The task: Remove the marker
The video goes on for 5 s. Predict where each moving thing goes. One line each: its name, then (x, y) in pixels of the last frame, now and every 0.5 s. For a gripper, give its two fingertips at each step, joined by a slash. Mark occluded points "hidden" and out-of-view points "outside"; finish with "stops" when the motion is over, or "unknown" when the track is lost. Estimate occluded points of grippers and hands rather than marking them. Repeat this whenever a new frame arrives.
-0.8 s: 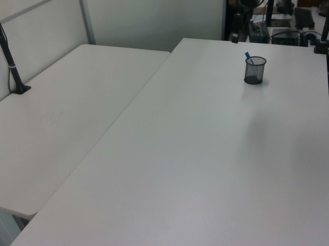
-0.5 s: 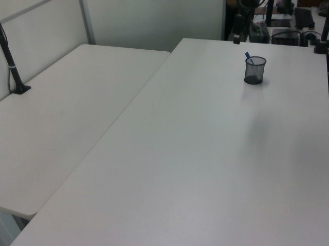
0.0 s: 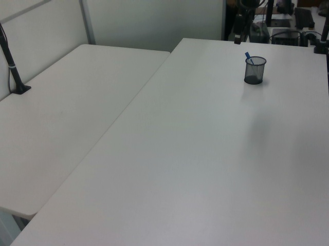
blue and white marker: (253, 66) (253, 66) (253, 66) (253, 66) (253, 66) (253, 66) (253, 66) (253, 66) (253, 64) (254, 55) (254, 41)
gripper: (245, 35)/(237, 44) (246, 34)/(238, 43) (252, 26)/(245, 36) (255, 23)/(247, 34) (258, 37)/(249, 47) (251, 50)/(242, 58) (246, 52)/(242, 56) (245, 54)/(243, 56) (245, 53)/(243, 54) (246, 43)/(244, 44) (245, 21)/(243, 23)

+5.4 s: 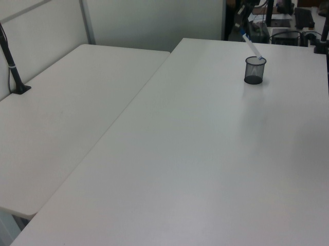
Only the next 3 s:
blue and white marker: (251, 44) (241, 84) (234, 114) (228, 129) (224, 133) (227, 130) (224, 134)
gripper: (238, 30)/(236, 32) (225, 72)/(223, 74) (214, 107)/(212, 109) (210, 119)/(208, 122) (211, 113)/(203, 125) (212, 101)/(202, 113) (236, 53)/(224, 64)

